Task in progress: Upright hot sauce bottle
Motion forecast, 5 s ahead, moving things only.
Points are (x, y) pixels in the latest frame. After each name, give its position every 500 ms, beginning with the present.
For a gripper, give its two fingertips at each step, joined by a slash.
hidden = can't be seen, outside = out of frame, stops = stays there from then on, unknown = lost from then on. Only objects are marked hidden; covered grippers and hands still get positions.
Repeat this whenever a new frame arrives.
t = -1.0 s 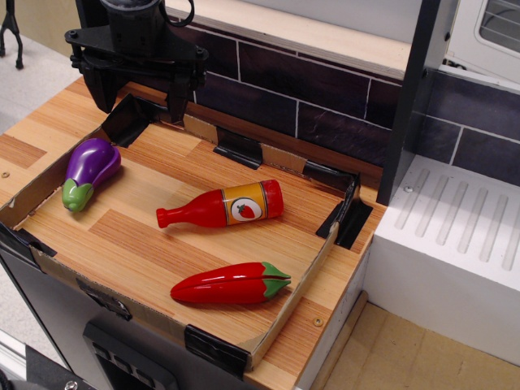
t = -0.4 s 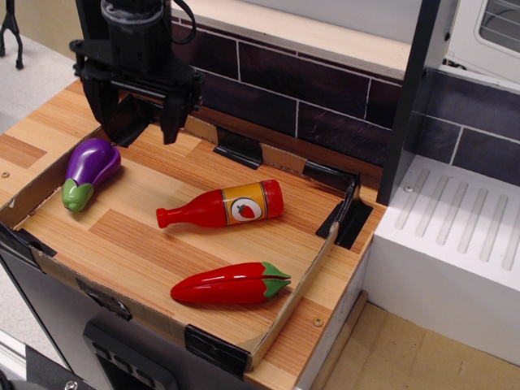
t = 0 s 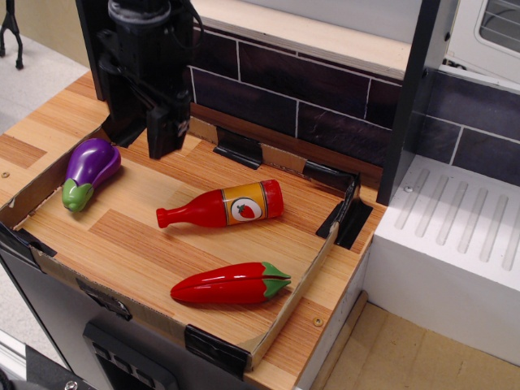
red hot sauce bottle: (226, 206) (226, 206) (226, 206) (225, 206) (224, 206) (206, 192) (180, 167) (180, 189) (186, 192) (184, 205) (189, 205)
black robot gripper: (123, 128)/(156, 157) (145, 153)/(147, 200) (154, 175)/(149, 225) (165, 197)/(161, 234) (168, 211)/(167, 232) (146, 191)/(142, 211) (112, 154)/(105, 175) (114, 154)/(108, 177) (119, 149)/(119, 173) (128, 158)/(129, 181) (142, 153)/(145, 175)

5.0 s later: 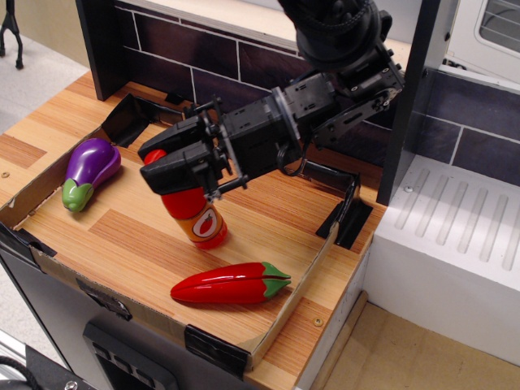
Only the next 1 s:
red hot sauce bottle: (189, 205) (206, 202) (207, 202)
black robot gripper: (142, 153)/(145, 175) (158, 131)/(163, 170) (175, 85)/(178, 124)

